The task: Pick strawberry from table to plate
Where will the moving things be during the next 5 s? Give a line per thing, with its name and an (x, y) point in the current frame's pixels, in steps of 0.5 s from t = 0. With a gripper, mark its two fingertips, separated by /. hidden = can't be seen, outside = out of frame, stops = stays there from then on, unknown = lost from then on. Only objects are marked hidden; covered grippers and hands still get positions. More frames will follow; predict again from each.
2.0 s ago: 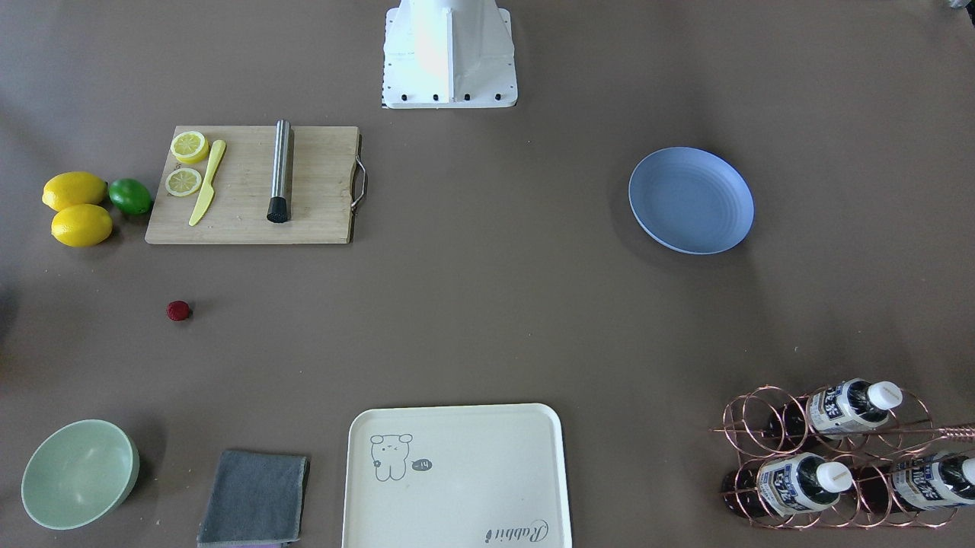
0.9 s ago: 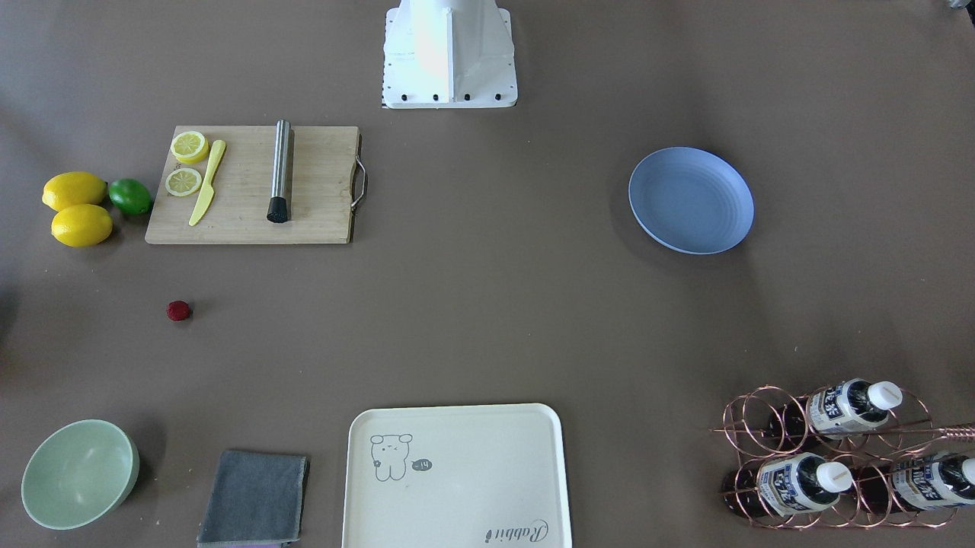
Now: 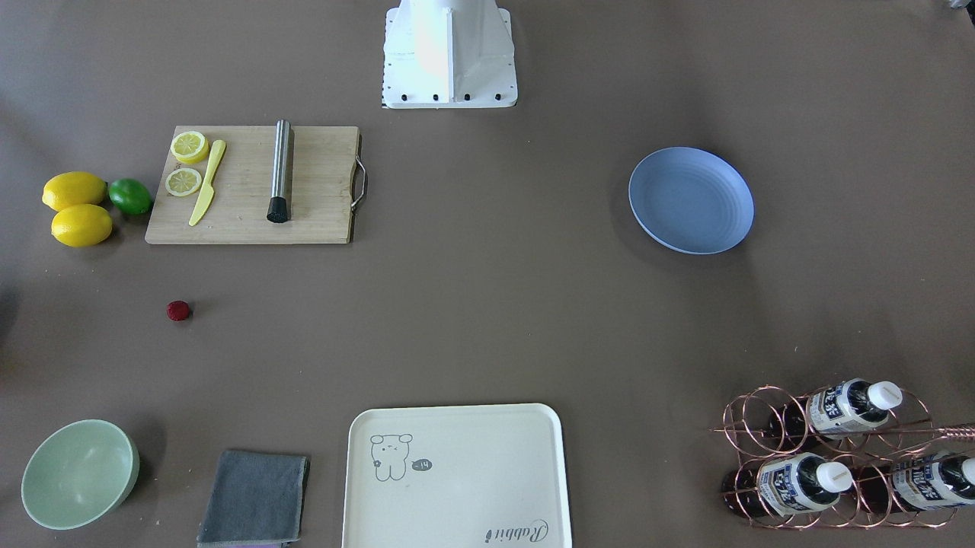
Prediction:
blue plate: (692, 201) (692, 201) (692, 201) (692, 201) (692, 201) (692, 201) (687, 200) (679, 200) (649, 212) (569, 237) (509, 257)
robot's left gripper: outside outside (952, 212)/(907, 184) (860, 223)/(817, 202) (790, 217)/(751, 200) (765, 213)/(731, 197) (755, 213)/(729, 201) (743, 214)/(729, 208) (707, 222)/(706, 221) (622, 253)/(620, 252) (542, 274)/(540, 274)

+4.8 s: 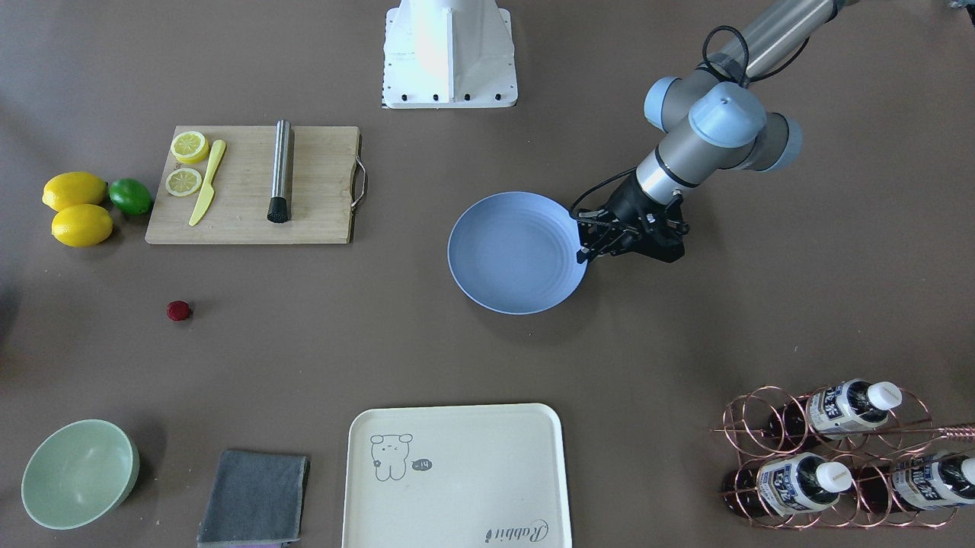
blue plate: (518, 253) (492, 266) (467, 279) (452, 286) stops
red strawberry: (178, 311) (178, 311) (178, 311) (178, 311) (178, 311) (178, 311) (178, 311) (178, 311) (183, 308) (212, 301) (293, 293)
robot's left gripper: (562, 265)/(560, 264) (524, 285)/(522, 284) (541, 290)/(512, 282) (637, 297)/(587, 282) (856, 296)/(799, 274) outside outside outside outside outside outside
robot's right gripper: outside outside outside outside (124, 283)/(63, 283) (191, 297)/(132, 296) (206, 308)/(152, 305) (208, 317)/(164, 315) (201, 313)/(171, 312) (215, 306)/(197, 304) (302, 304)/(285, 299)

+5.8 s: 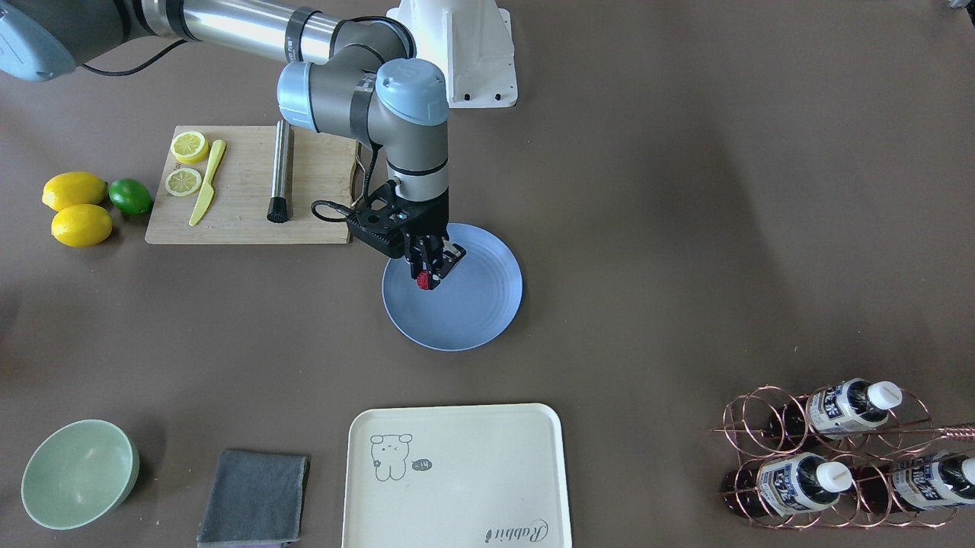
red strawberry: (425, 280) (437, 277) (448, 274) stops
robot's right gripper: (432, 286)/(417, 277) (453, 278)/(439, 270) (457, 278)/(442, 270) (467, 286)/(427, 264) (411, 293)/(365, 272) (273, 304)/(217, 289) (55, 278)/outside outside outside outside outside

